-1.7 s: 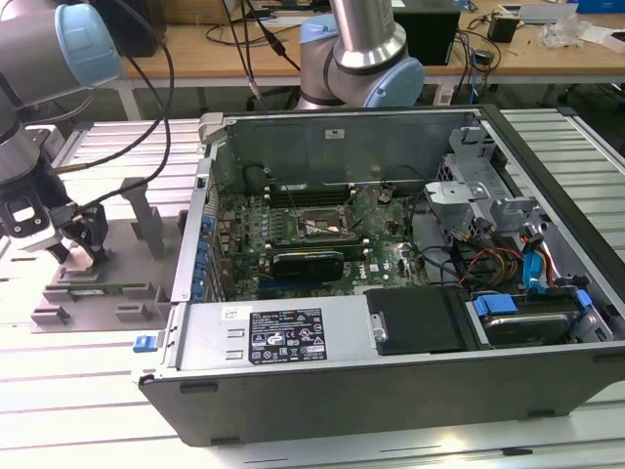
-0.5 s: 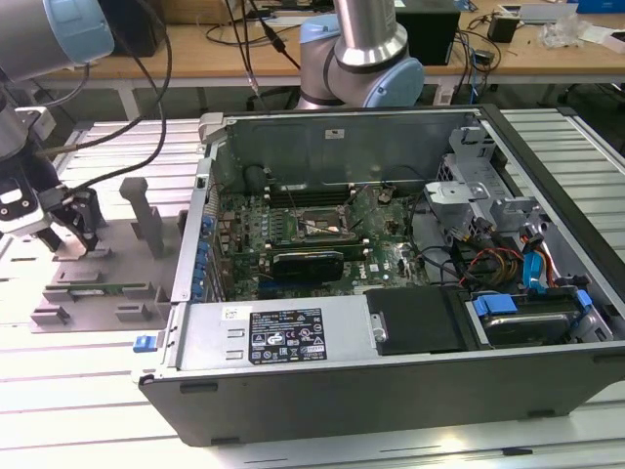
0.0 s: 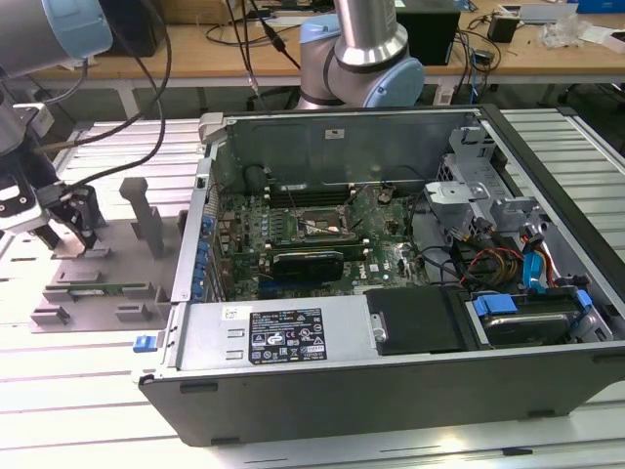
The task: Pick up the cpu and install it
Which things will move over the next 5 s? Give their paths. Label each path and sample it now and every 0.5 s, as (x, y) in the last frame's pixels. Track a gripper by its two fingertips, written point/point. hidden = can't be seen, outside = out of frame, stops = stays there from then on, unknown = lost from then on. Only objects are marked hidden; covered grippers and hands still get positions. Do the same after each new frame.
silver CPU chip: (69, 245) (51, 216) (35, 193) (24, 178) (15, 162) (6, 149) (2, 140) (1, 134) (3, 133) (11, 133) (21, 132)
gripper: (87, 241)/(55, 242) (75, 220)/(42, 221) (57, 188)/(21, 189) (48, 172)/(10, 173) (39, 156)/outside (32, 145)/outside (27, 136)/outside (23, 129)/outside (26, 129)/outside (36, 128)/outside (47, 128)/(6, 129)

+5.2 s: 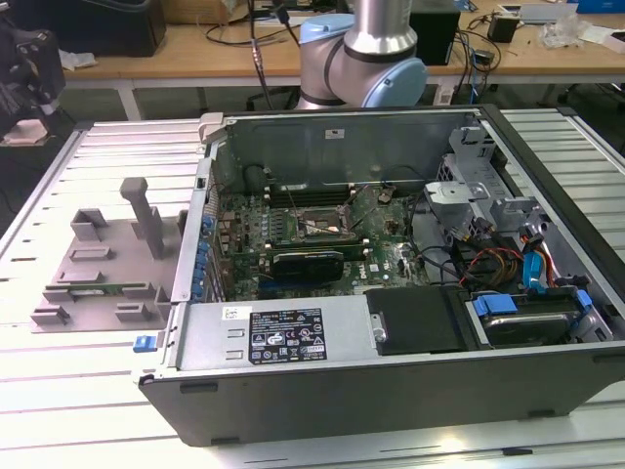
silver CPU chip: (25, 132) (38, 132) (52, 132) (68, 131) (83, 130) (98, 129) (114, 129) (130, 128) (146, 128) (162, 127) (179, 126)
gripper: (54, 128)/(13, 129) (68, 128)/(27, 129) (79, 128)/(39, 129) (92, 128)/(52, 129) (109, 127)/(68, 128) (124, 127)/(83, 128) (143, 127)/(103, 128) (160, 127)/(120, 128) (174, 126)/(134, 127) (187, 126)/(147, 127) (201, 126)/(161, 127)

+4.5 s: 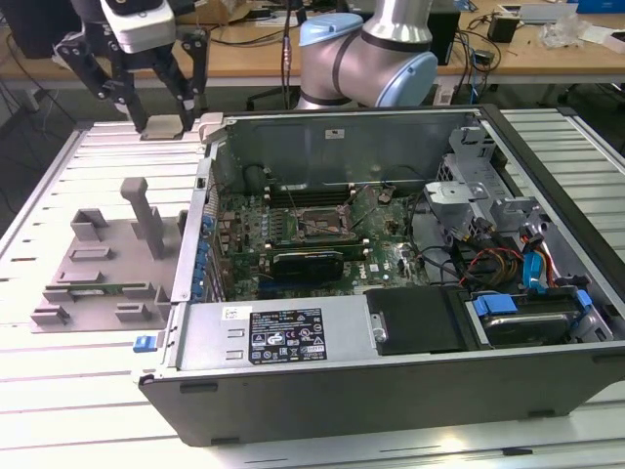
silver CPU chip: (162, 127) (179, 126) (197, 126) (214, 125) (233, 125) (255, 124) (276, 123) (287, 124) (289, 126) (295, 134) (302, 144)
gripper: (187, 126)/(147, 127) (201, 126)/(161, 127) (224, 126)/(184, 127) (241, 125)/(202, 126) (259, 125)/(220, 126) (276, 125)/(236, 126) (297, 125)/(258, 126) (309, 125)/(270, 125) (310, 128)/(272, 129) (316, 137)/(278, 137) (322, 145)/(285, 146)

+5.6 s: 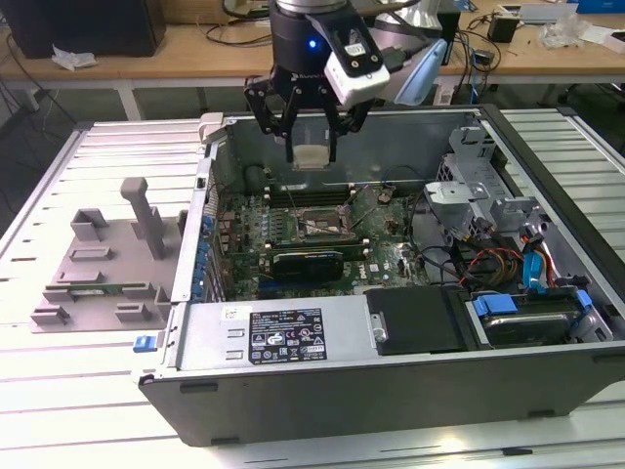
silver CPU chip: (311, 157) (312, 162) (314, 168) (316, 173) (317, 178) (317, 183) (319, 185) (319, 187) stops
gripper: (330, 159)/(294, 159) (333, 167)/(298, 167) (336, 174)/(302, 174) (336, 176)/(302, 176) (334, 178)/(301, 179) (334, 184)/(301, 185) (335, 186)/(303, 188) (336, 190)/(304, 191) stops

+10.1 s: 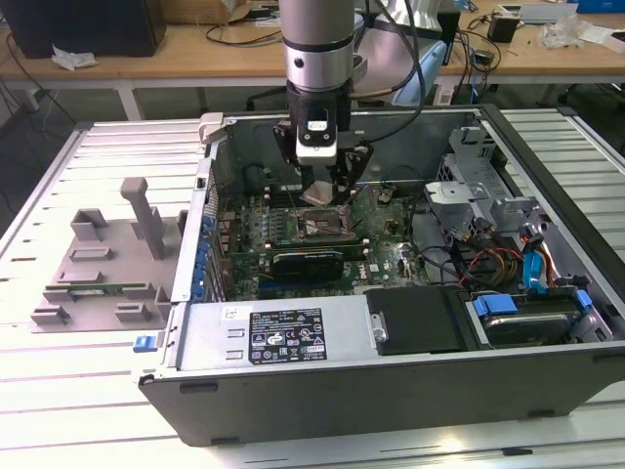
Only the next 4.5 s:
gripper: (337, 200)/(311, 190) (336, 203)/(313, 189) (335, 204)/(315, 189) (334, 206)/(316, 189) (332, 207)/(317, 190) (331, 209)/(319, 190) (329, 210)/(320, 191) (328, 211)/(322, 192) stops

